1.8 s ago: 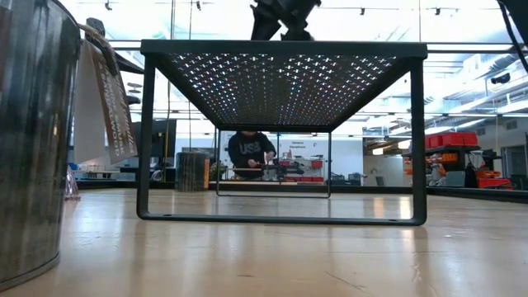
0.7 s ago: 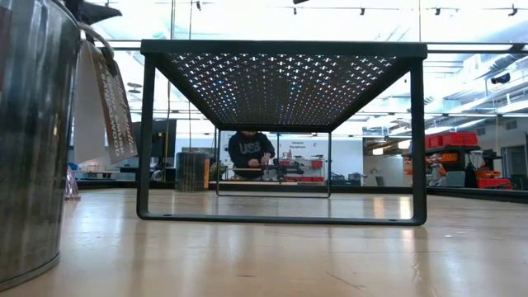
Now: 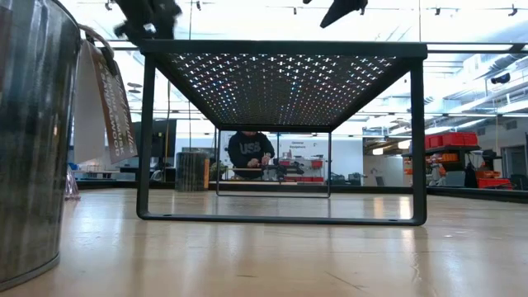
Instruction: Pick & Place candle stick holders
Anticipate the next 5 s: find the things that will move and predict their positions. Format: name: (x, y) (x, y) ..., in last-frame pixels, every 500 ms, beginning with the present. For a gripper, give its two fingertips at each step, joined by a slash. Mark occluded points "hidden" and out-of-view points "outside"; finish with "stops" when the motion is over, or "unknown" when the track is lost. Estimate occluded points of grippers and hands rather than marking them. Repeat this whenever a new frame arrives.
robot's left gripper: (158, 63)/(174, 60) (175, 115)/(193, 111) (195, 115)/(212, 107) (200, 114)/(216, 103) (197, 115)/(216, 103) (193, 116)/(214, 106) (185, 129)/(208, 123) (178, 149)/(201, 146) (181, 155)/(204, 153) (181, 160)/(203, 158) (182, 160)/(206, 158)
robot's right gripper: (304, 4)/(321, 25) outside/(348, 11) outside stops

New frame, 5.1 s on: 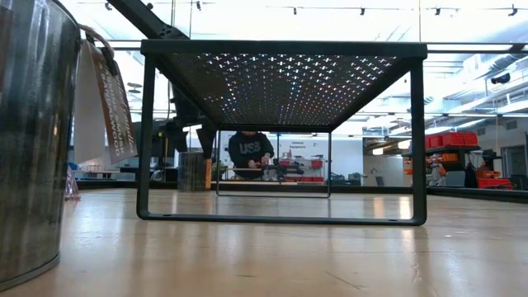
metal tin candle with orange tag: (193, 172) (194, 172) (191, 168) (179, 151) (179, 101) (189, 53) (210, 36) (235, 48) (248, 63) (251, 68) (252, 70)
robot's left gripper: (182, 160)/(205, 158) (180, 165)/(202, 164) (181, 165)/(202, 164) (168, 145)/(187, 144) (169, 97)/(187, 91) (171, 48)/(195, 27) (198, 27)/outside (233, 55)/(259, 25) (233, 65)/(261, 38) (237, 68)/(266, 42) (237, 69)/(267, 42)

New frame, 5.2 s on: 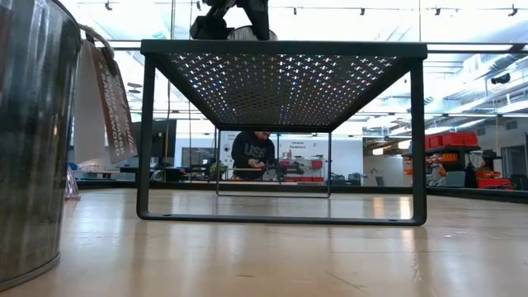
pink ribbed glass candlestick holder: (56, 172) (56, 172) (56, 172) (56, 172) (56, 172) (56, 172) (56, 172) (56, 172) (57, 172) (63, 172) (70, 172)
robot's left gripper: (237, 69)/(267, 42) (236, 69)/(267, 42) (236, 68)/(268, 40) (239, 61)/(269, 31) (193, 19)/(217, 11) (137, 28)/(156, 15) (44, 72)/(57, 70) outside (22, 151)/(24, 153) (65, 153)/(78, 149) (38, 153)/(49, 154)

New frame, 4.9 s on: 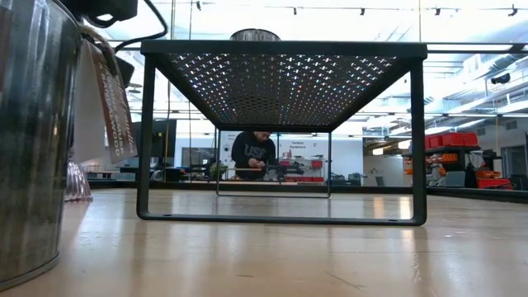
pink ribbed glass candlestick holder: (67, 172) (83, 172) (93, 172) stops
robot's left gripper: (50, 154)/(64, 152) (54, 156)/(70, 139) (60, 156)/(69, 138) (89, 142)/(82, 126) (61, 165)/(63, 154) (54, 179)/(64, 152) (55, 178)/(62, 144) (73, 170)/(79, 141) (84, 165)/(91, 145) (84, 167)/(89, 153) (83, 180)/(90, 168)
robot's right gripper: outside outside outside/(332, 0) outside outside outside stops

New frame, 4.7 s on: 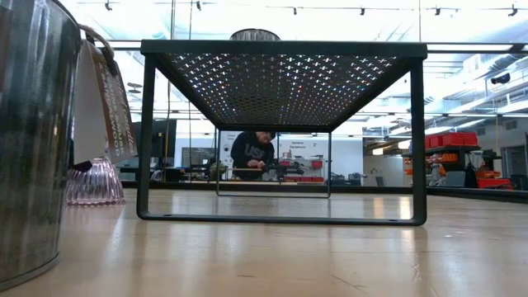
pink ribbed glass candlestick holder: (95, 172) (98, 170) (101, 169) (102, 168) (100, 156) (99, 137) hidden hidden hidden hidden hidden
robot's left gripper: (77, 184)/(84, 172) (87, 179)/(96, 167) (93, 184)/(105, 176) (109, 168)/(114, 164) (113, 145)/(115, 137) (123, 42)/(123, 27) outside outside outside stops

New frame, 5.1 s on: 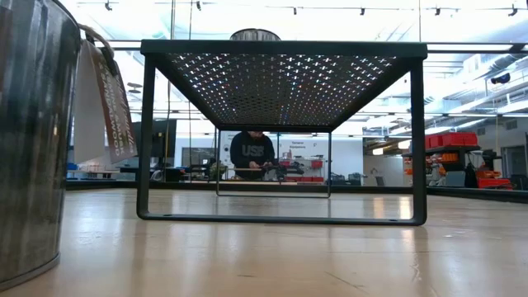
pink ribbed glass candlestick holder: hidden hidden hidden hidden hidden hidden hidden hidden (388, 2) (370, 16) (347, 33)
robot's right gripper: outside outside outside outside outside outside outside outside outside outside (318, 11)/(323, 22)

